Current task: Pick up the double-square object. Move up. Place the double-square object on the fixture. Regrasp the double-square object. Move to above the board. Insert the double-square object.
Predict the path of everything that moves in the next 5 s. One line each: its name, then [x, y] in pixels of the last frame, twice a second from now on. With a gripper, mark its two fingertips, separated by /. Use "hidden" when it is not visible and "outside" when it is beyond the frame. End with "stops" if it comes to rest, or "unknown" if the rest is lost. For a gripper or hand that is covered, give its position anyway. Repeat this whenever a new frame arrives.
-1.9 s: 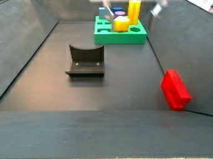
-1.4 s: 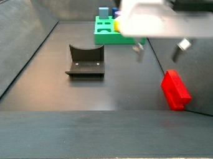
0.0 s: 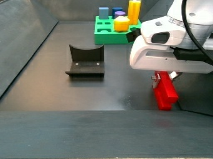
red double-square block: [165, 89] [165, 88] [168, 82] [170, 76] [177, 63] [179, 43] [167, 25] [144, 15] [126, 11] [111, 15] [96, 17]
gripper: [154, 86]/[166, 87] [154, 85]/[166, 85] [154, 85]/[166, 86] [157, 75]/[170, 75] [161, 61]/[176, 62] [169, 41]/[185, 43] [151, 26]/[165, 27] [131, 17]/[144, 18] [116, 13]/[128, 14] [103, 15]/[115, 16] [88, 15]/[101, 16]

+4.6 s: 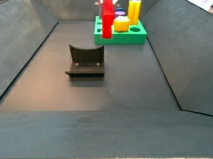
red double-square block: [108, 16] [93, 18] [90, 31] [87, 43] [86, 51] stops
gripper: [100, 15]/[112, 16] [85, 15]/[98, 16] [78, 15]/[91, 15] [80, 35]/[92, 35] [79, 47]/[90, 47] [79, 47]/[90, 47] [70, 39]/[96, 39] [66, 17]/[95, 17] [69, 5]/[97, 3] [70, 5]/[97, 3] [70, 7]/[98, 4]

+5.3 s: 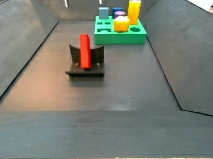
red double-square block: [86, 52] [86, 52] [86, 52] [86, 52] [86, 52] [86, 52] [86, 52] [86, 52] [86, 51] [87, 39] [89, 22]
gripper: [70, 7]/[98, 4] [70, 6]/[99, 4] [70, 5]/[100, 3] [70, 5]/[100, 2] [73, 17]/[101, 14] [75, 36]/[101, 34] [76, 51]/[101, 49] [76, 55]/[99, 53] [83, 57]/[94, 55] [85, 47]/[97, 44] [86, 31]/[100, 26]

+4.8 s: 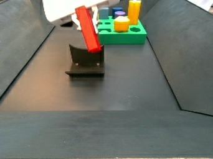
red double-square block: [88, 29] [90, 12] [94, 1] hidden hidden hidden hidden hidden hidden hidden hidden
gripper: [86, 38]/[99, 34] [85, 19]/[100, 14] outside outside outside outside outside outside outside outside outside

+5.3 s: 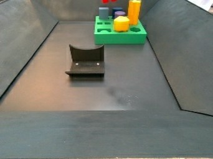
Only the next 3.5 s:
red double-square block: [108, 0] [105, 3] [103, 5] [102, 10] [101, 13] [101, 14] [102, 15] [103, 16]
gripper: outside outside/[110, 2] [106, 5]/[106, 7] [107, 12]/[106, 15] [104, 13]/[104, 16] [104, 14]/[105, 17] [104, 15]/[105, 18] [106, 19]/[107, 22]

